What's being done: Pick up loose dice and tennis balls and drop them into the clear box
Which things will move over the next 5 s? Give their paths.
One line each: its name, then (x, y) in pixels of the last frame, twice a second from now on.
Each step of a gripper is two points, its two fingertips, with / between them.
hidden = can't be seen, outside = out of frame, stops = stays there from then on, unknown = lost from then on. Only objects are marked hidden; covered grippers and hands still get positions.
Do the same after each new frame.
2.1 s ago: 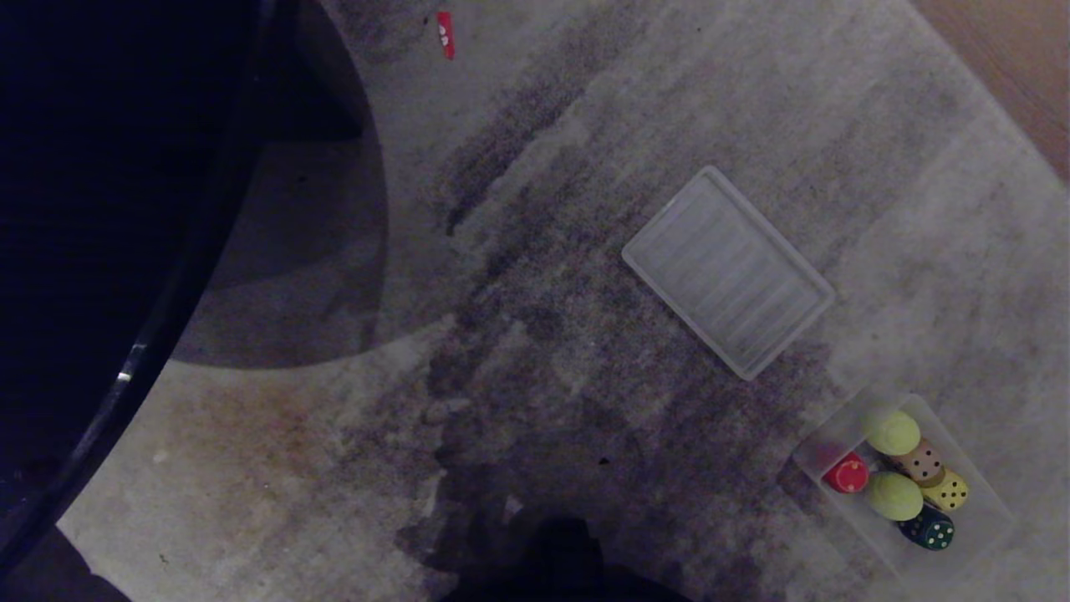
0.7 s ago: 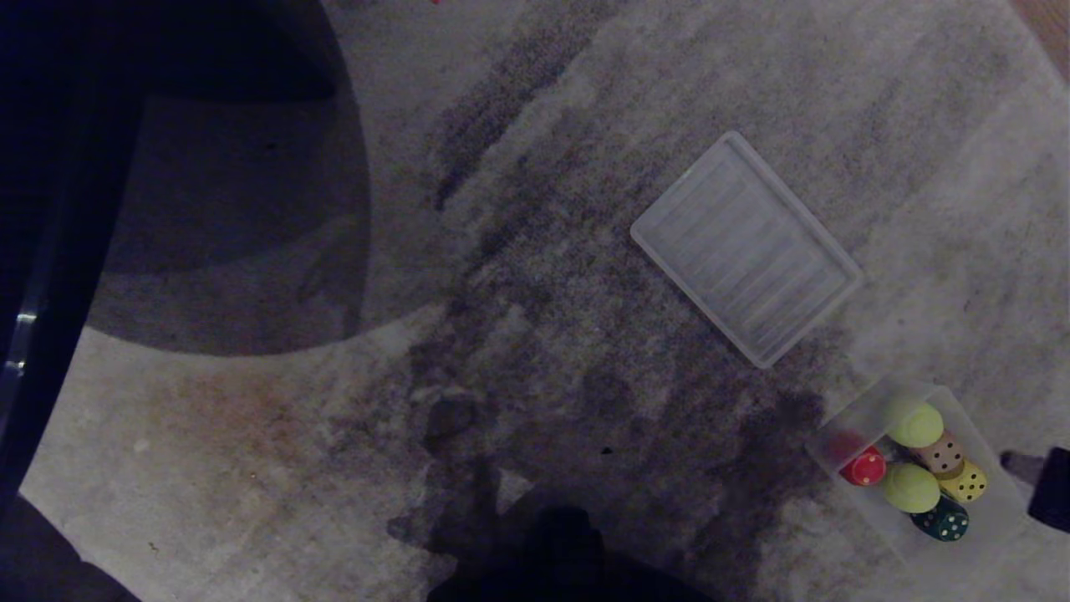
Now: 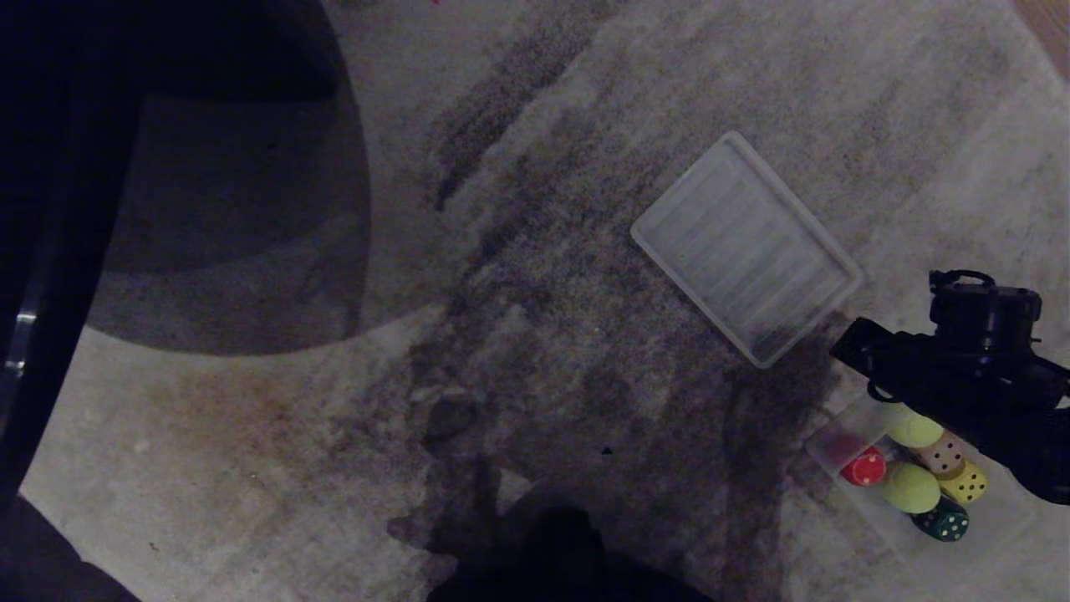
translucent plastic lid: (746, 249) (746, 249) (744, 250) (743, 252) (750, 263) (809, 321) (842, 400) (867, 481) (891, 563) (896, 574) (896, 574)
robot's right gripper: (829, 341)/(858, 357) (802, 325)/(851, 354) (795, 316)/(832, 339) (806, 324)/(808, 325) (832, 319)/(834, 320) (933, 352)/(936, 353) (1065, 489)/(1068, 490) outside outside stops

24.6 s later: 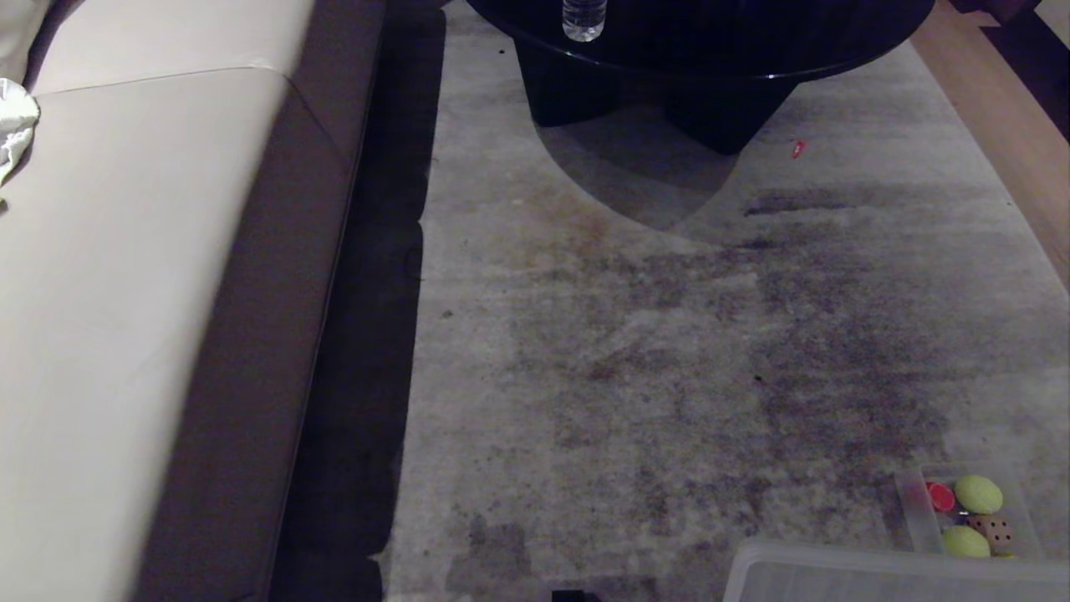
translucent plastic lid: (898, 580) (897, 579) (896, 579) (895, 572) (896, 564) (904, 545) (908, 540) (911, 537) (928, 490) (957, 406) (984, 357)

